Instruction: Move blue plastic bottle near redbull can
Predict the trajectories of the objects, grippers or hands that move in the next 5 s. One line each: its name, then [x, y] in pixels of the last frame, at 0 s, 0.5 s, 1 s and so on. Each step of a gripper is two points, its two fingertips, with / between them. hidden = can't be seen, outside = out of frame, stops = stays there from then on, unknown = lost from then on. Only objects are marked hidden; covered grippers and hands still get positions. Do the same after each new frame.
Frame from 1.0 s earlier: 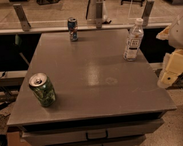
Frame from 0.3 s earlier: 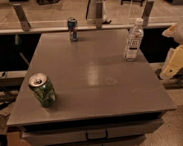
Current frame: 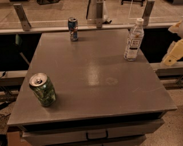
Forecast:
clear plastic tea bottle: [134, 41] [134, 41] [134, 41] [133, 41] [133, 41] [134, 40] [138, 34] [135, 30] [119, 31] [102, 26] [94, 21]
robot gripper: [163, 64]/[169, 29] [151, 57]/[163, 30] [140, 52]/[153, 31] [135, 50]/[145, 34] [129, 47]/[137, 36] [129, 44]/[135, 37] [133, 40]/[139, 32] [130, 36]/[136, 28] [114, 37]/[120, 29] [97, 32]/[104, 24] [88, 26]/[95, 19]

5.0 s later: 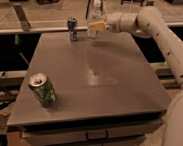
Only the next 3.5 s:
clear plastic tea bottle: [94, 21] [91, 21] [88, 25] [87, 25] [85, 26] stops
robot gripper: [88, 26]/[95, 19] [86, 26]/[91, 19] [82, 28]/[88, 22] [81, 30]/[87, 22] [79, 31]/[85, 22] [79, 33]/[86, 22] [83, 33]/[91, 19] [99, 28]/[116, 7]

